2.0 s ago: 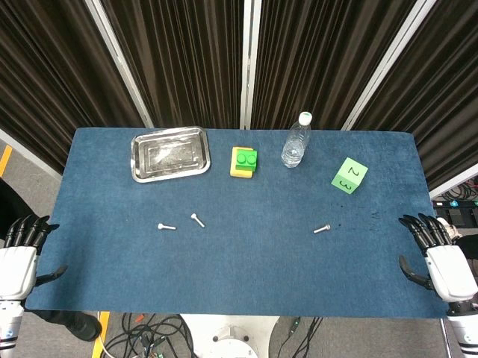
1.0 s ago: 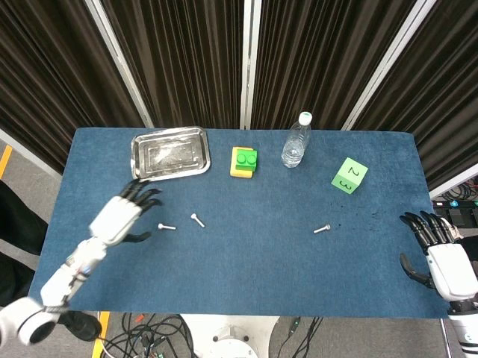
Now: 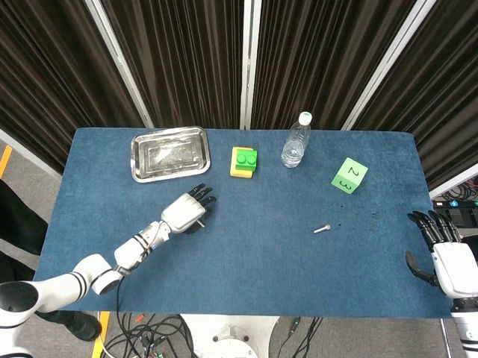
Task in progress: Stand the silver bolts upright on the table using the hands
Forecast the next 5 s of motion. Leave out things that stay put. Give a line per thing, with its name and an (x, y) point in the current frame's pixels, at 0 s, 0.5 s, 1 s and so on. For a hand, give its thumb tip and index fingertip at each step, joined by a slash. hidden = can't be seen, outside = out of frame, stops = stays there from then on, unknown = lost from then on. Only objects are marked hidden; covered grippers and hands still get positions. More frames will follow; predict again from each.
silver bolt: (198, 220) (198, 220) (200, 220) (204, 215) (201, 210) stops
left robot hand: (199, 225)/(212, 207) (200, 225)/(211, 213) (203, 225)/(209, 216) (205, 219)/(208, 212) (200, 213)/(202, 207) (199, 213)/(203, 204) (173, 220)/(177, 209) (164, 229)/(166, 217) (168, 230)/(173, 220) (172, 230)/(175, 224) (174, 229)/(177, 223)

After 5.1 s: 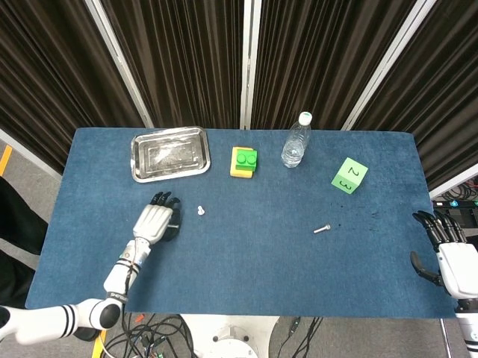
silver bolt: (170, 226) (171, 222) (169, 219) (166, 217) stops
left robot hand: (175, 229)/(178, 223) (175, 225)/(176, 219) (172, 221)/(173, 215) (167, 220)/(168, 214) (158, 219)/(159, 208) (144, 217)/(145, 197) (100, 221)/(95, 196) (87, 228)/(81, 202) (86, 232)/(81, 207) stops
right robot hand: (412, 251)/(413, 214) (411, 252)/(412, 214) (411, 252)/(412, 214) (411, 252)/(412, 214) (403, 253)/(402, 214) (390, 255)/(384, 213) (350, 241)/(341, 217) (327, 233)/(319, 221) (321, 234)/(314, 226) (316, 234)/(311, 227) (315, 235)/(310, 229)

